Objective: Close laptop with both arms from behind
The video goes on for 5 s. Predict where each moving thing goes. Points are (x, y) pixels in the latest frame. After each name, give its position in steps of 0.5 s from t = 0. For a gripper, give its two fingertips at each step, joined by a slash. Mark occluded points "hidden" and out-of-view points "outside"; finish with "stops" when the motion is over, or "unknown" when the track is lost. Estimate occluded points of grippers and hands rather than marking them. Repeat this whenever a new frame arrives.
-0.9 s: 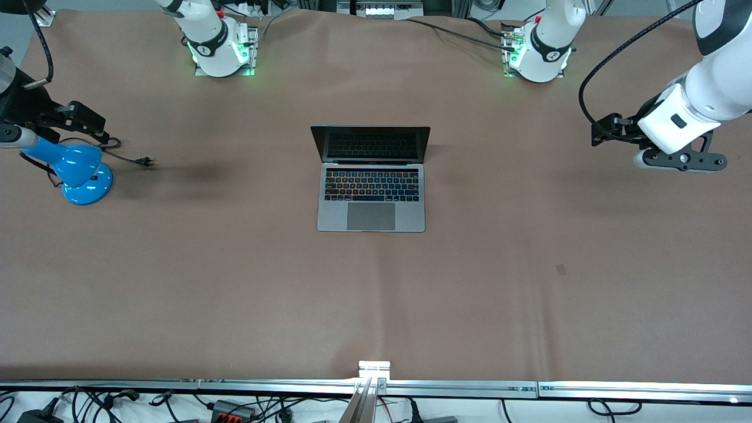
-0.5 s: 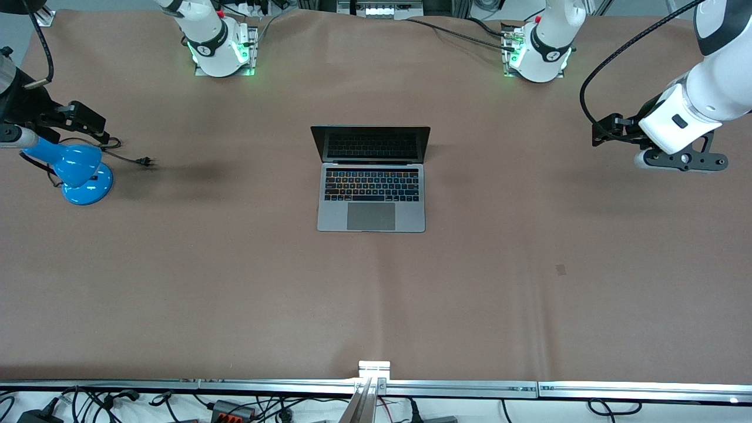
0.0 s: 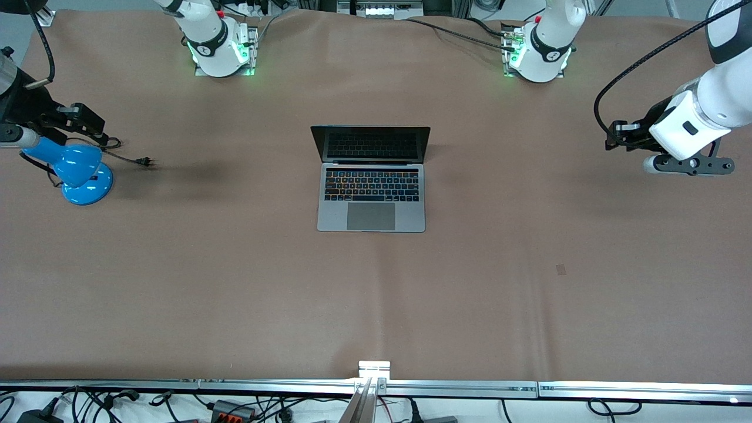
silver laptop: (371, 179) (371, 179) (371, 179) (371, 179) (371, 179) (371, 179) (371, 183) (371, 194) stops
robot's left gripper: (606, 146)/(627, 147) (611, 144)/(612, 144) (578, 136)/(578, 136) (471, 120)/(471, 120) (422, 99)/(422, 99) (412, 115)/(413, 115) (412, 134)/(412, 134) (414, 159)/(414, 159) (420, 188)/(420, 188) (417, 201)/(417, 201) (414, 207)/(414, 207)
robot's right gripper: (65, 142)/(105, 142) (89, 142)/(92, 142) (120, 144)/(120, 144) (211, 130)/(212, 130) (292, 101)/(293, 101) (317, 103)/(317, 103) (325, 127)/(325, 127) (317, 148)/(318, 148) (320, 174)/(320, 174) (325, 199)/(326, 199) (328, 206)/(329, 206)

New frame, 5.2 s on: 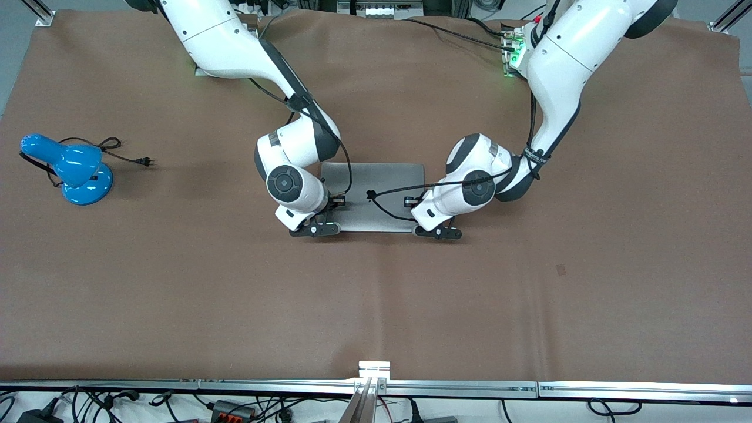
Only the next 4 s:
robot's left gripper: (413, 207)/(414, 207) (435, 206)/(435, 206) (531, 167)/(545, 167) (593, 153)/(638, 153) (592, 157)/(638, 157) (599, 153)/(645, 152) stops
robot's right gripper: (329, 206)/(329, 206) (329, 209)/(329, 209) (287, 220)/(288, 220) (207, 212)/(215, 212) (146, 202)/(183, 202) (68, 205)/(111, 208) (41, 196)/(88, 199) (54, 166)/(99, 168) (48, 158)/(95, 159)

